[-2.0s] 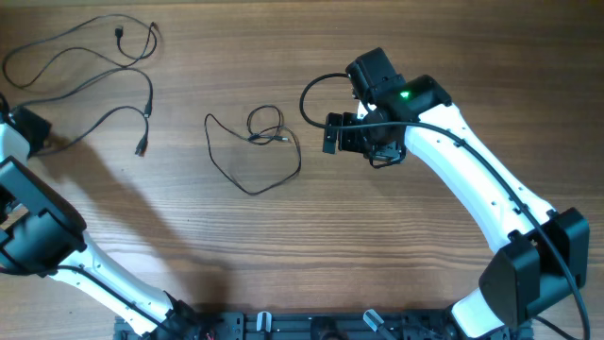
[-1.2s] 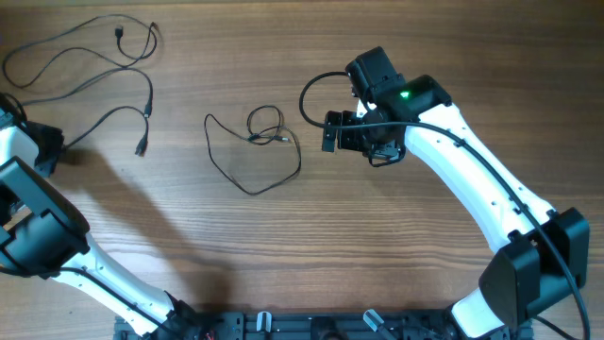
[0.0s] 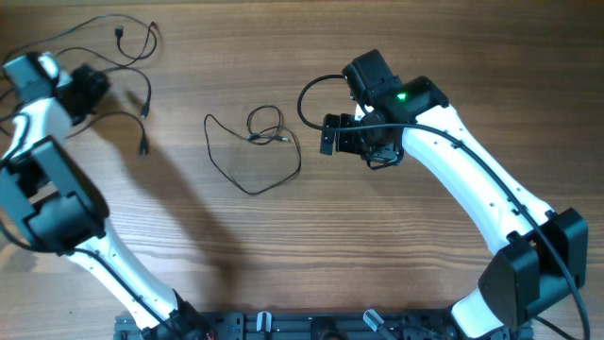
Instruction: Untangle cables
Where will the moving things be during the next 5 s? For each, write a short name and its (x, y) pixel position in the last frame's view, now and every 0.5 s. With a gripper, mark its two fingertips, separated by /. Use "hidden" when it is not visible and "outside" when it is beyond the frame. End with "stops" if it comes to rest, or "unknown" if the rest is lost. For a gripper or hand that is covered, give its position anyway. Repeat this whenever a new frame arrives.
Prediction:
robot's left gripper: (90, 99)/(108, 77) (138, 92)/(159, 81) (146, 93)/(149, 92) (141, 83)/(141, 83) (134, 105)/(153, 90) (144, 109)/(150, 105) (138, 103)/(138, 103) (115, 131)/(131, 117) (138, 125)/(152, 114) (159, 102)/(166, 90) (192, 126)/(215, 105)
robot's right gripper: (324, 147)/(370, 155) (321, 151)/(366, 160) (320, 151)/(365, 159) (321, 153)/(366, 161) (321, 156)/(366, 163) (320, 155)/(365, 162) (320, 156)/(366, 163) (322, 162)/(367, 167) (320, 159)/(366, 164) (320, 159)/(366, 164) (333, 157)/(379, 164)

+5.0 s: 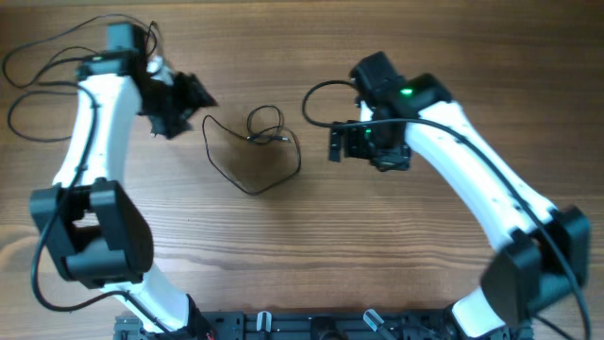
thin black USB cable: (257, 147) (257, 147) (258, 147) (300, 102) (293, 97) (263, 115) (285, 124) (307, 127) (313, 123) (292, 131) (268, 151)
robot's left gripper: (192, 126)/(215, 105) (186, 171)/(230, 149) (225, 173)/(228, 171) (284, 88)/(284, 88) (293, 71)/(293, 71) (261, 79)/(261, 79) (293, 117)/(293, 117) (306, 108)/(306, 108) (276, 123)/(276, 123) (240, 110)/(240, 109) (262, 112)/(262, 112)
robot's right gripper: (333, 157)/(379, 164) (372, 155)/(423, 164) (366, 162)/(416, 170) (351, 155)/(398, 164) (290, 107)/(330, 113) (382, 115)/(422, 138) (320, 122)/(350, 127) (283, 147)/(319, 141) (386, 121)/(417, 132) (360, 112)/(402, 126) (309, 123)/(330, 101)

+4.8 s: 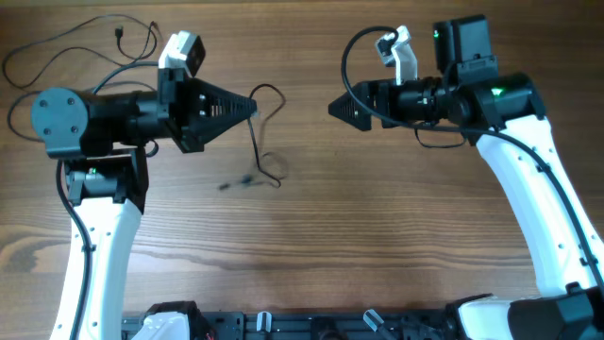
thin black USB cable: (261, 147) (279, 156) (277, 154) (305, 140) (320, 133) (298, 144) (286, 163) (282, 168) (279, 168) (276, 165) (276, 173)
robot's left gripper: (253, 107)/(253, 107) (262, 112)/(262, 112) (262, 112)/(262, 111) (269, 99)/(263, 73) (233, 121)/(253, 90) (239, 132)/(264, 91) (262, 120)/(269, 81) (272, 118)/(276, 99) (274, 109)/(274, 109) (257, 115)/(262, 93) (267, 129)/(274, 99)
robot's right gripper: (331, 109)/(362, 105) (278, 117)/(296, 92) (296, 94)/(296, 93) (344, 82)/(344, 82) (356, 99)/(357, 99) (316, 105)/(316, 105) (275, 132)/(276, 132) (268, 135)/(268, 135) (268, 135)/(268, 135) (280, 132)/(280, 132) (268, 153)/(268, 152)

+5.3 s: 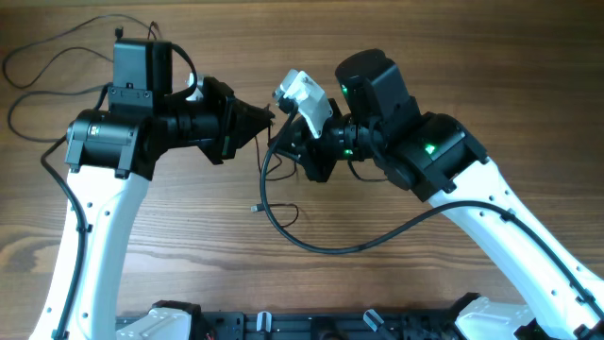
thin black USB cable: (277, 171) (215, 159) (142, 161) (77, 186) (59, 194) stops
robot's left gripper: (271, 120)/(272, 116) (242, 111)/(242, 111) (50, 123)/(50, 123) outside (8, 208)/(6, 173) (41, 246)/(50, 204) (87, 207)/(87, 200) (103, 185)/(94, 164) (39, 197)/(32, 164) (22, 168)/(30, 135) (39, 162)/(40, 161)
robot's right gripper: (271, 146)/(271, 145) (282, 138)/(329, 122) (296, 134)/(346, 123) (297, 136)/(347, 125) (296, 135)/(346, 124) (296, 137)/(346, 126) (292, 134)/(341, 123) (293, 137)/(342, 126) (291, 136)/(341, 124) (287, 134)/(336, 125) (283, 137)/(331, 128)

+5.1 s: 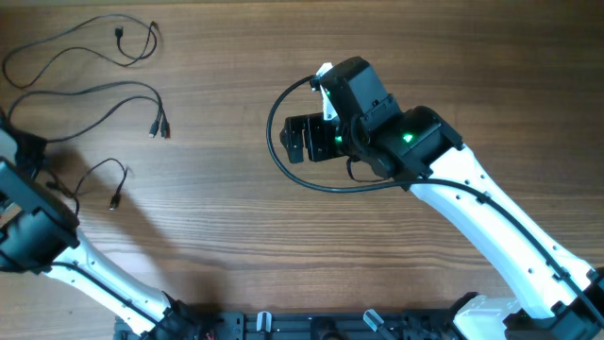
robot's left gripper: (33, 169)/(33, 168) outside/(2, 149) (8, 192)/(26, 144) (52, 263)/(52, 220) (53, 256)/(53, 245) (75, 223)/(72, 206) (41, 221)/(36, 179) (177, 132)/(213, 113) (160, 192)/(212, 184) (162, 207)/(214, 197) (162, 207)/(214, 197)
robot's right gripper: (283, 137)/(331, 129) (283, 139)/(331, 130) (295, 152)/(342, 146) (290, 147)/(337, 140) (289, 146)/(337, 139) (289, 145)/(336, 138) (290, 140)/(337, 134) (366, 165)/(421, 162) (437, 200)/(491, 206) (437, 200)/(491, 206) (479, 186)/(532, 209)

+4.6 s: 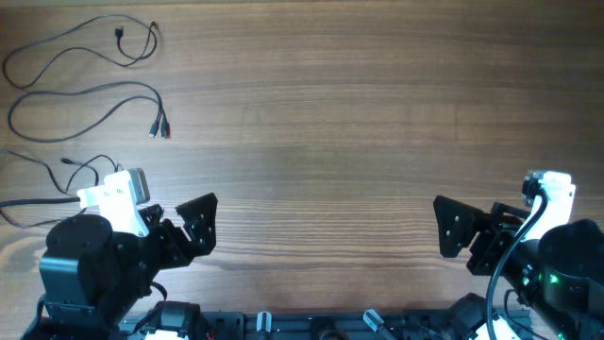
robot's left gripper: (162, 207)/(214, 197) (162, 207)/(214, 197) (163, 207)/(214, 197) (162, 207)/(214, 197) (163, 207)/(214, 197) (163, 207)/(214, 197) (162, 207)/(214, 197) (161, 207)/(213, 197) (160, 213)/(211, 208) (169, 180)/(220, 183) (162, 175)/(213, 177)
robot's right gripper: (437, 200)/(491, 206) (494, 190)/(547, 218) (448, 173)/(510, 164) (434, 175)/(488, 169) (443, 173)/(498, 171) stops

